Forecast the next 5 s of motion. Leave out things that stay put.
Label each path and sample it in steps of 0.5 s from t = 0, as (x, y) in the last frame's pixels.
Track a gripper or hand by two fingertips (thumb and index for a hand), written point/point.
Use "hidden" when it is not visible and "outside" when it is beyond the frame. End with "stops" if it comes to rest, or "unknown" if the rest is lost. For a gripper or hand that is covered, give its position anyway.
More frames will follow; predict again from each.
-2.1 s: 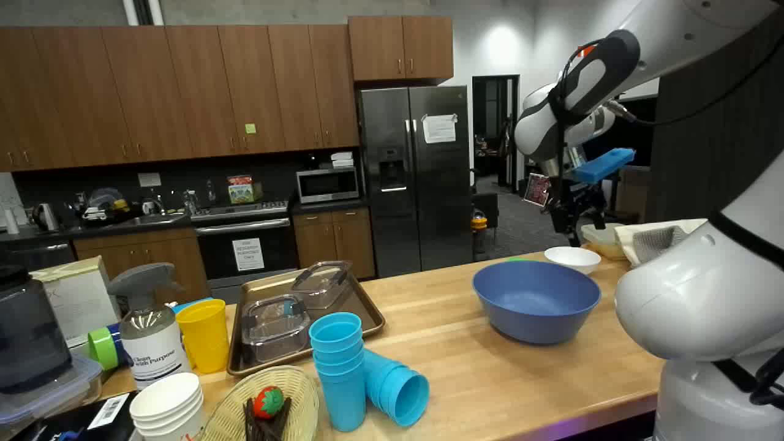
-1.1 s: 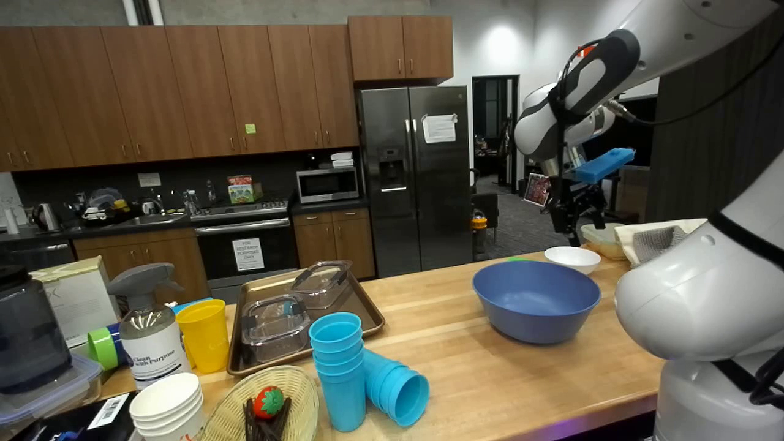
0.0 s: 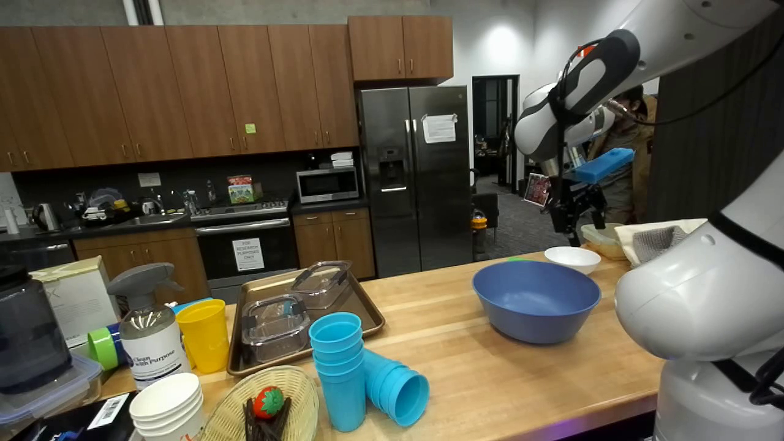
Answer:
hand on the left: outside outside outside (390, 228)/(388, 234) (387, 237)/(388, 244) (384, 252)/(387, 259) (388, 254)/(393, 261) (400, 245)/(404, 252) (416, 238)/(419, 244) (451, 235)/(454, 240) (460, 233)/(464, 240)
hand on the right: outside outside outside (473, 163)/(470, 168) (449, 158)/(446, 163) (413, 150)/(410, 155) (403, 146)/(400, 151) (416, 144)/(413, 149) (434, 141)/(432, 146) (470, 137)/(468, 142) (486, 137)/(482, 142)
gripper: (601, 229)/(578, 246) (600, 229)/(578, 246) (578, 210)/(557, 229) (569, 168)/(551, 190) (540, 141)/(525, 161) stops

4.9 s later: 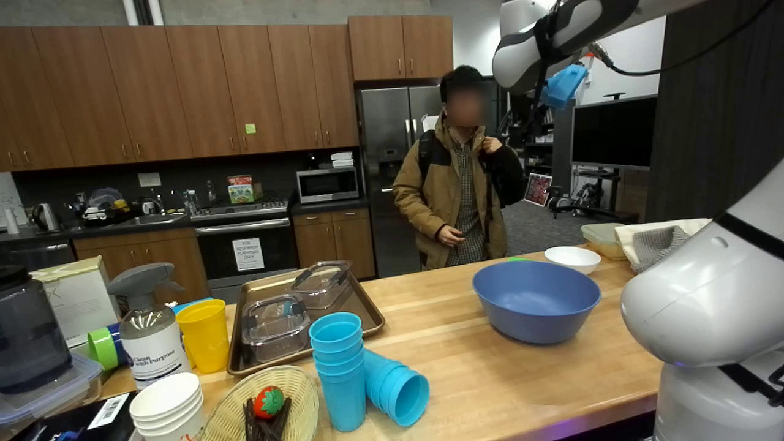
large blue bowl: (537, 300) (537, 300) (537, 300) (537, 300) (537, 300) (537, 300) (537, 298) (537, 296) (471, 286) (348, 269) (299, 270)
small white bowl: (572, 261) (572, 261) (572, 261) (572, 261) (572, 261) (572, 261) (544, 241) (515, 220) (452, 215) (359, 223) (305, 253)
green tongs: (519, 269) (519, 269) (519, 269) (519, 269) (519, 269) (519, 268) (523, 277) (527, 287) (464, 285) (343, 272) (290, 276)
hand on the left: (461, 233)/(464, 239) (453, 239)/(457, 249) (410, 259)/(412, 266) (329, 260)/(322, 265) (413, 260)/(407, 269) (497, 261)/(492, 273) (499, 271)/(493, 287) (495, 282)/(488, 301) (437, 275)/(425, 293) (331, 254)/(312, 265) (290, 252)/(268, 261)
hand on the right: (486, 137)/(483, 142) (480, 138)/(476, 144) (439, 143)/(435, 150) (408, 148)/(405, 155) (478, 195)/(483, 202) (549, 243)/(561, 249) (537, 230)/(550, 234) (519, 213)/(532, 215) (465, 208)/(473, 214) (379, 214)/(377, 228) (325, 241)/(319, 258)

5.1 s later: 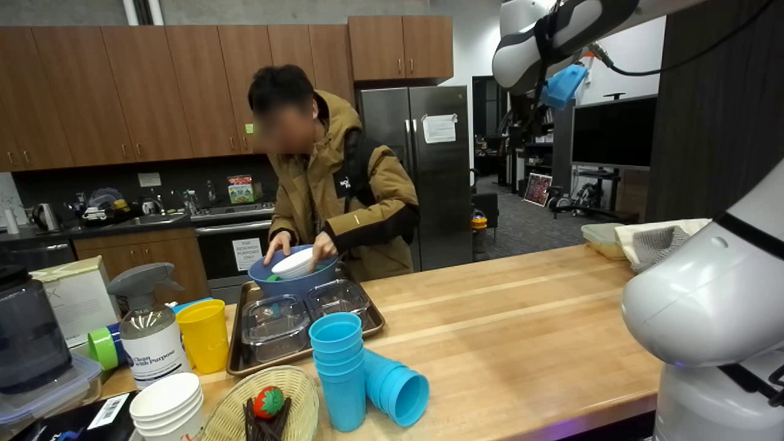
large blue bowl: (295, 272) (295, 272) (294, 271) (287, 260) (266, 231) (251, 229) (243, 232) (209, 233) (183, 233) hidden hidden
small white bowl: (295, 265) (296, 273) (295, 272) (288, 261) (266, 232) (251, 229) (244, 232) hidden hidden hidden hidden
metal baking tray: (303, 317) (303, 317) (301, 315) (302, 295) (270, 258) (254, 252) (247, 253) (198, 255) (159, 256) hidden hidden
clear clamshell container: (304, 315) (304, 315) (305, 313) (314, 291) (273, 257) (259, 250) (251, 250) (188, 254) (138, 256) hidden hidden
hand on the right: (315, 251)/(309, 268) (355, 247)/(351, 259) (372, 307)/(371, 330) (361, 298)/(361, 306) (308, 254)/(303, 270) (295, 245)/(291, 258) (290, 243)/(286, 256) (216, 249)/(211, 258) (156, 254)/(151, 260) outside outside
gripper: (538, 136)/(524, 156) (538, 136)/(524, 156) (538, 136)/(524, 156) (538, 136)/(524, 156) (538, 136)/(524, 156) (536, 137)/(522, 157) (506, 143)/(494, 163) (444, 181)/(434, 200) (423, 222)/(416, 241) (424, 231)/(418, 250) (424, 230)/(418, 249)

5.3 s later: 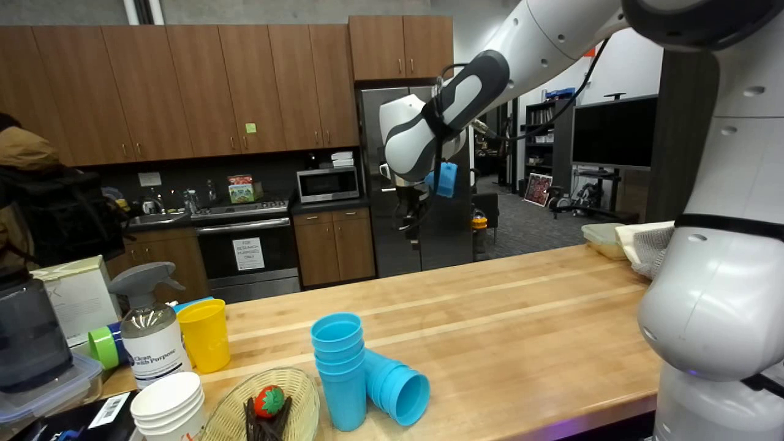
gripper: (424, 230)/(418, 249) (424, 230)/(418, 249) (424, 230)/(418, 249) (424, 230)/(418, 249) (424, 230)/(418, 249) (423, 231)/(417, 250) (411, 240)/(407, 260) (392, 244)/(391, 266) (375, 243)/(376, 267) (367, 241)/(368, 264) (363, 244)/(366, 268)

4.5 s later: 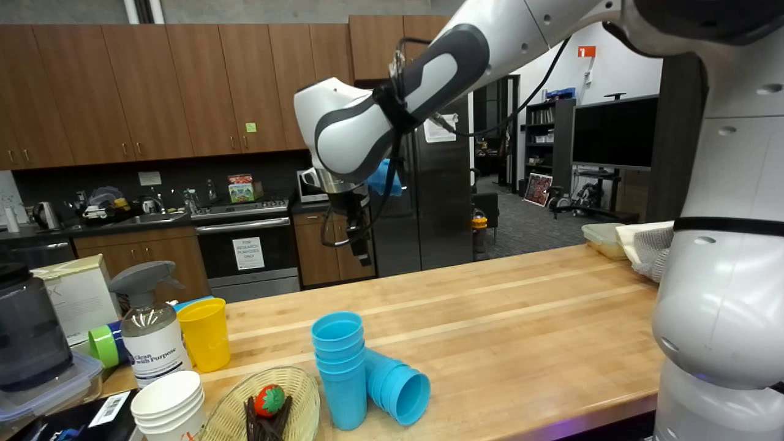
gripper: (366, 241)/(368, 264) (363, 244)/(366, 268) (364, 244)/(366, 268) (364, 244)/(366, 268) (364, 244)/(366, 268) (364, 244)/(366, 268) (341, 250)/(344, 275) (317, 254)/(320, 279) (333, 287)/(332, 309) (336, 305)/(333, 325) (326, 289)/(322, 310)

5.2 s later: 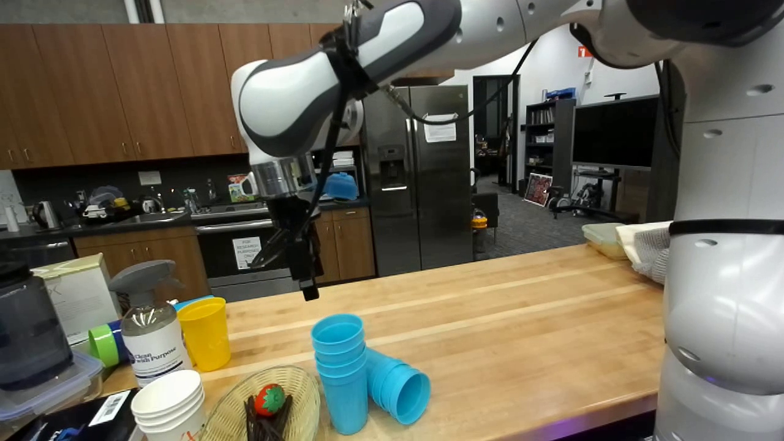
stack of blue cups: (343, 372) (343, 372) (342, 372) (342, 372) (346, 378) (342, 389) stops
stack of blue cups: (390, 385) (390, 385) (390, 385) (390, 385) (392, 385) (415, 368) (433, 353) (435, 352) (435, 352) (420, 364) (401, 377)
stack of white paper cups: (170, 414) (170, 414) (170, 414) (170, 414) (170, 414) (149, 419) stops
gripper: (319, 277)/(314, 299) (313, 281)/(308, 304) (336, 294)/(326, 320) (339, 284)/(329, 314) (338, 292)/(327, 321) (341, 297)/(329, 326) (335, 294)/(324, 324) stops

